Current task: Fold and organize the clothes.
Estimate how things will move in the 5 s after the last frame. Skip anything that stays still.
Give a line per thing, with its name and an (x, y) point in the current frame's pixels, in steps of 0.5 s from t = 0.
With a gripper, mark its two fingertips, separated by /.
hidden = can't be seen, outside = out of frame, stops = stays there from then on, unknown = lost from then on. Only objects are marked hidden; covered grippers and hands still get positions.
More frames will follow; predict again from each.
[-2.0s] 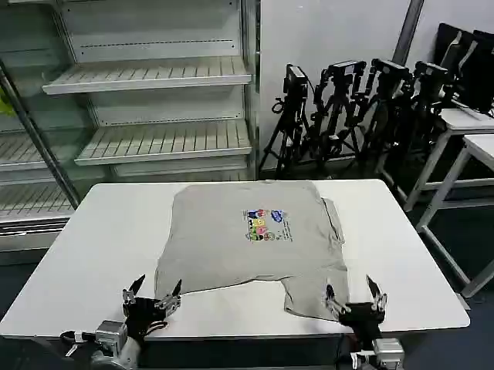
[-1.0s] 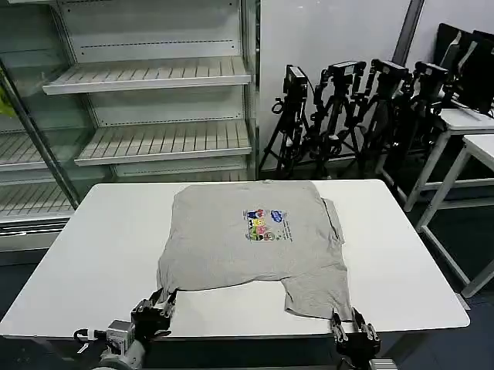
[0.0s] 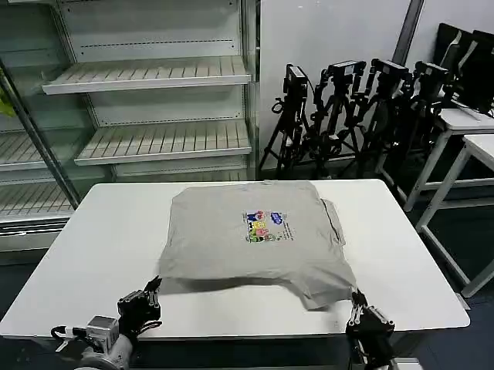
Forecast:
grey printed T-shirt: (256, 236) (255, 230) (255, 227) (254, 224) (254, 220) (254, 220) (254, 220) (256, 224) (261, 233) (265, 252) (266, 263)
robot's left gripper: (160, 277)/(161, 277) (167, 260)/(168, 260) (170, 242)/(170, 242) (163, 230)/(187, 241) (164, 234)/(189, 244) (167, 250)/(193, 258) (177, 255)/(178, 255) (178, 258)/(179, 258) (177, 266)/(178, 267) (164, 302)/(193, 309) (160, 315)/(191, 324)
robot's right gripper: (357, 264)/(357, 264) (348, 232)/(348, 232) (338, 213)/(338, 213) (317, 210)/(342, 205) (321, 213)/(346, 208) (325, 237)/(351, 233) (332, 245)/(332, 245) (332, 249)/(332, 249) (346, 257)/(346, 257) (347, 288)/(377, 281) (352, 271)/(384, 265)

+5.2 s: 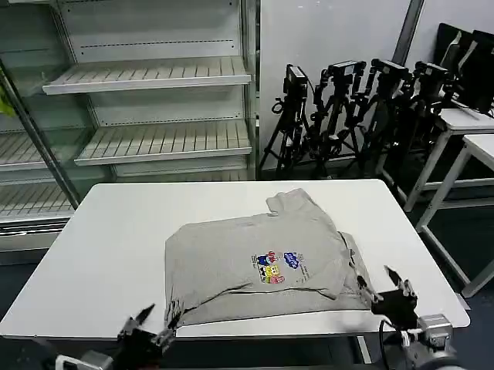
grey printed T-shirt: (266, 264) (266, 264) (266, 264) (266, 264) (266, 264) (266, 264) (267, 264) (268, 264) (269, 264) (272, 276) (272, 282)
robot's left gripper: (151, 305)/(182, 314) (139, 252)/(169, 257) (152, 222)/(178, 225) (164, 220)/(188, 223) (180, 227)/(181, 227) (184, 231)/(185, 231) (181, 223)/(182, 223) (179, 222)/(180, 223) (179, 233)/(180, 234) (174, 261)/(201, 271) (166, 266)/(195, 274)
robot's right gripper: (352, 252)/(384, 247) (333, 209)/(360, 205) (314, 184)/(337, 181) (301, 187)/(322, 183) (300, 195)/(300, 195) (297, 201)/(297, 201) (300, 187)/(300, 187) (313, 173)/(313, 173) (332, 188)/(332, 188) (330, 228)/(358, 225) (344, 243)/(374, 241)

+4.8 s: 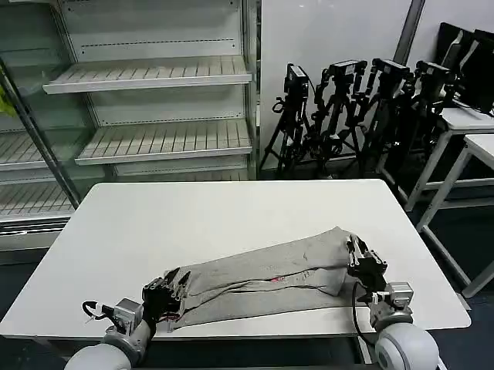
grey printed T-shirt: (272, 282) (272, 282) (272, 282) (272, 282) (269, 282) (242, 281) (201, 277) (220, 276) (232, 277) (240, 277) (240, 277)
robot's left gripper: (170, 267)/(198, 277) (161, 271)/(191, 273) (165, 286)/(194, 280) (191, 286)/(192, 286) (187, 285)/(189, 284) (156, 273)/(157, 272) (108, 249)/(109, 248) (166, 244)/(167, 243) (229, 245)/(230, 244) (255, 259)/(271, 244) (254, 256)/(271, 242)
robot's right gripper: (338, 237)/(367, 235) (349, 255)/(380, 254) (350, 265)/(381, 265) (350, 268)/(383, 269) (350, 269)/(383, 271) (350, 270)/(384, 273) (355, 271)/(389, 274) (356, 275)/(390, 278) (355, 276)/(389, 280) (352, 275)/(386, 279) (349, 274)/(382, 278)

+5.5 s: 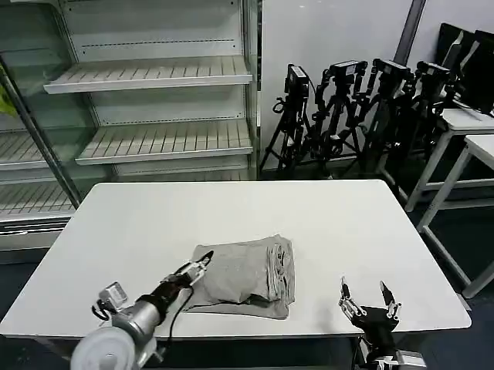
grey printed T-shirt: (241, 277) (241, 277) (241, 277) (241, 277) (233, 277) (209, 277) (140, 260) (144, 247) (230, 250) (258, 252) (258, 252)
robot's left gripper: (195, 262)/(214, 252) (185, 272)/(204, 263) (200, 272)/(218, 263) (211, 265)/(212, 265) (211, 261)/(212, 260) (196, 261)/(197, 260) (98, 233)/(99, 232) (152, 229)/(153, 229) (262, 239)/(276, 239) (288, 226)/(314, 226) (246, 213)/(273, 214)
robot's right gripper: (344, 274)/(376, 277) (349, 275)/(383, 279) (351, 276)/(385, 281) (353, 278)/(387, 282) (354, 278)/(389, 282) (352, 275)/(386, 280) (342, 271)/(375, 275) (349, 272)/(383, 277) (355, 276)/(389, 282) (355, 270)/(390, 274) (350, 263)/(386, 265)

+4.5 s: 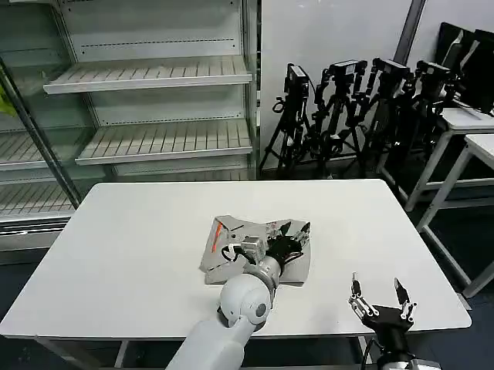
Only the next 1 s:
robot's left gripper: (288, 226)/(314, 226) (246, 213)/(273, 214) (179, 238)/(210, 238)
robot's right gripper: (355, 270)/(390, 274) (350, 263)/(386, 265) (343, 261)/(379, 260)

